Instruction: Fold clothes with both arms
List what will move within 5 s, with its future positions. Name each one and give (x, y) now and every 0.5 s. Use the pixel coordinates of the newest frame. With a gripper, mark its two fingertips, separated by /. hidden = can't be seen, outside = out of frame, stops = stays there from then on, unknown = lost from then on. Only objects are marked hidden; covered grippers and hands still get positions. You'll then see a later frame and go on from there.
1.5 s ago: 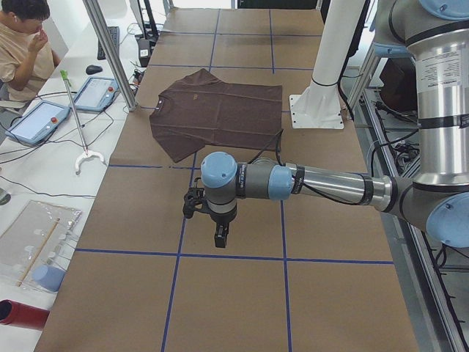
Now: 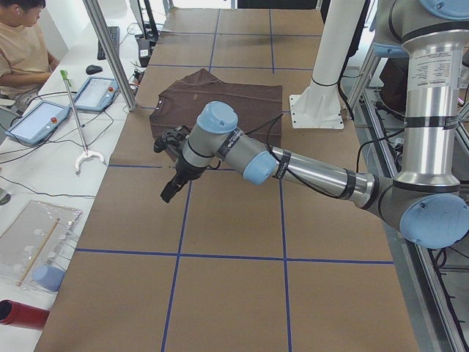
robot's left gripper: (166, 200)/(183, 183) (155, 187)/(174, 172) stops
robot's right gripper: (225, 2)/outside (218, 8)/(216, 2) (201, 37)/(201, 31) (194, 64)/(196, 60) (198, 70)/(199, 66) (199, 72)/(200, 67) (199, 73)/(201, 68) (200, 73)/(201, 70) (198, 72)/(198, 72) (193, 73)/(193, 72) (191, 79)/(191, 79)

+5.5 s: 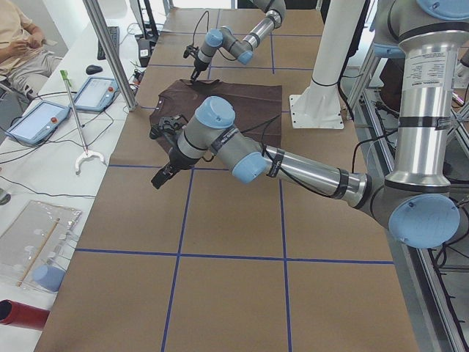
robot's left gripper: (156, 186)/(175, 171) (155, 184)/(174, 170) (162, 162)/(179, 147) (165, 159)/(173, 143) (170, 158)/(172, 150) (170, 162)/(172, 155) (170, 163)/(172, 156) (173, 163)/(175, 156) (175, 163)/(176, 156) (175, 156)/(175, 156) (175, 136)/(175, 136)
robot's right gripper: (192, 83)/(192, 83) (192, 86)/(194, 82) (190, 64)/(192, 55) (195, 28)/(194, 21) (202, 17)/(199, 12) stops

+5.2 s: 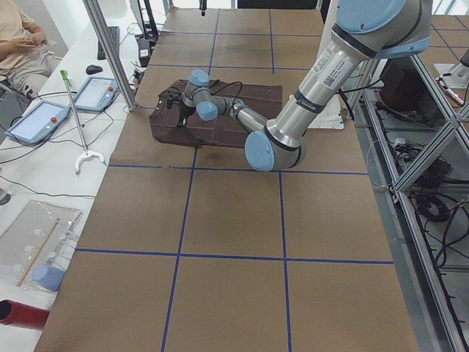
robot's left gripper: (179, 127)/(179, 127) (183, 123)/(183, 123) (184, 124)/(186, 115) (193, 124)/(197, 110) (216, 128)/(220, 113) (246, 136)/(247, 121) (267, 146)/(266, 132) (276, 152)/(275, 139) (278, 153)/(277, 142) (278, 151)/(277, 145) (278, 149)/(277, 144)
robot's right gripper: (203, 18)/(201, 12) (203, 18)/(201, 12) (203, 19)/(202, 14) (211, 36)/(213, 30) (240, 56)/(243, 51) (265, 67)/(268, 63) (272, 72)/(275, 67) (273, 72)/(276, 67) (273, 72)/(276, 67) (274, 72)/(276, 67) (276, 75)/(279, 70)

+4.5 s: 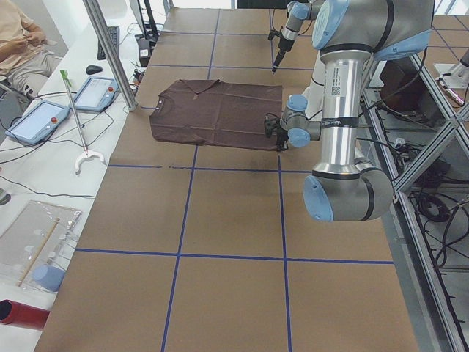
dark brown T-shirt: (217, 114) (217, 114) (217, 114) (217, 114) (217, 114) (217, 114) (217, 114) (219, 114) (227, 113) (227, 113) (220, 116)
robot's left gripper: (278, 151)/(277, 145) (278, 148)/(277, 144) (277, 144)/(277, 144) (277, 143)/(277, 142) (277, 142)/(277, 141) (277, 142)/(277, 141) (277, 141)/(277, 141) (280, 128)/(280, 127) (293, 97)/(293, 96) (275, 98)/(275, 97) (234, 108)/(234, 107)
robot's right gripper: (274, 72)/(276, 67) (276, 75)/(279, 70) (278, 78)/(281, 73) (279, 85)/(282, 82) (279, 89)/(282, 85) (280, 89)/(283, 85) (280, 87)/(280, 87) (278, 80)/(278, 80) (284, 55)/(285, 55) (270, 53)/(270, 53) (237, 55)/(237, 55)

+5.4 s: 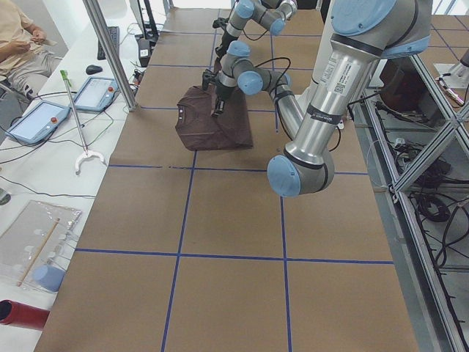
dark brown T-shirt: (215, 117) (213, 118) (212, 118) (212, 118) (212, 118) (212, 118) (212, 118) (212, 118) (212, 118) (203, 123) (192, 129)
robot's left gripper: (212, 119)/(212, 119) (196, 136)/(196, 136) (193, 140)/(193, 140) (194, 141)/(197, 132) (217, 146)/(221, 132) (233, 146)/(234, 138) (240, 146)/(240, 140) (242, 149)/(243, 142) (243, 144)/(243, 144) (228, 153)/(228, 152) (174, 161)/(174, 161)
robot's right gripper: (216, 63)/(216, 63) (203, 77)/(203, 77) (200, 79)/(200, 79) (196, 77)/(201, 73) (198, 74)/(204, 67) stops

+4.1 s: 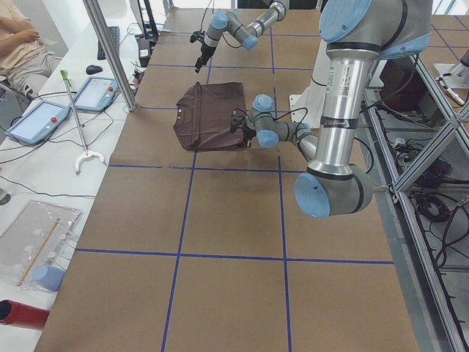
dark brown T-shirt: (212, 118) (200, 124) (189, 131) (178, 137) (177, 137) (177, 137) (177, 137) (177, 137) (177, 137) (177, 137) (184, 133)
robot's left gripper: (243, 145)/(243, 145) (214, 157)/(214, 157) (162, 161)/(162, 161) (139, 163)/(140, 161) (147, 158)/(154, 146) (150, 157)/(158, 144) (151, 157)/(159, 144) (152, 158)/(160, 145) (152, 159)/(160, 146) (152, 160)/(160, 147) (156, 157)/(164, 143)
robot's right gripper: (197, 73)/(204, 66) (197, 73)/(204, 66) (198, 74)/(204, 67) (198, 76)/(205, 69) (194, 87)/(202, 81) (192, 100)/(199, 94) (195, 106)/(200, 101) (195, 108)/(201, 103) (194, 110)/(199, 105) (196, 108)/(197, 107) (199, 105)/(199, 105)

